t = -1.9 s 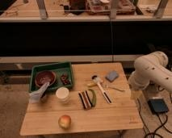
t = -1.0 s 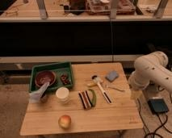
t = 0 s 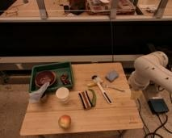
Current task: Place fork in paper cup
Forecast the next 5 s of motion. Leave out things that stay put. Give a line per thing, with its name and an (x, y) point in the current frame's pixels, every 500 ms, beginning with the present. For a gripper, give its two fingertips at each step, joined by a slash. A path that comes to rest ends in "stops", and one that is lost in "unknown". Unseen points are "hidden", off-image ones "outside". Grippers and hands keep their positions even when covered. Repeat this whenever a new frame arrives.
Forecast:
robot's right gripper: (132, 98)/(128, 82) (132, 98)/(128, 82) (132, 98)/(128, 82) (132, 98)/(128, 82) (131, 96)/(127, 80) (119, 87)/(118, 72) (118, 89)/(118, 75) (113, 89)/(113, 77) (111, 90)/(111, 78) (109, 92)/(109, 81) (109, 91)/(109, 85)

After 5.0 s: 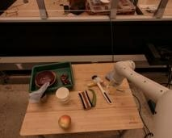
metal fork: (114, 88) (114, 89) (116, 85) (116, 78) (105, 75) (95, 74) (94, 74) (90, 76) (80, 80) (65, 83) (57, 85)
robot's right gripper: (109, 91)/(109, 85) (109, 88)/(109, 87) (112, 85)/(112, 84) (116, 77)/(116, 76) (105, 76)/(104, 75) (94, 74)/(94, 73) (94, 74)/(93, 73) (90, 77)/(89, 76) (76, 80)/(76, 79) (64, 83)/(64, 82) (58, 85)/(58, 84)

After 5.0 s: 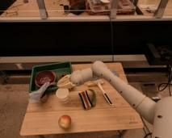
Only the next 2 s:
metal fork: (57, 85) (53, 86) (54, 88) (58, 90) (60, 91)
robot's right gripper: (58, 85)/(58, 84) (54, 85)/(54, 84) (55, 88)/(55, 87) (59, 91)/(58, 87) (61, 97)/(59, 84)

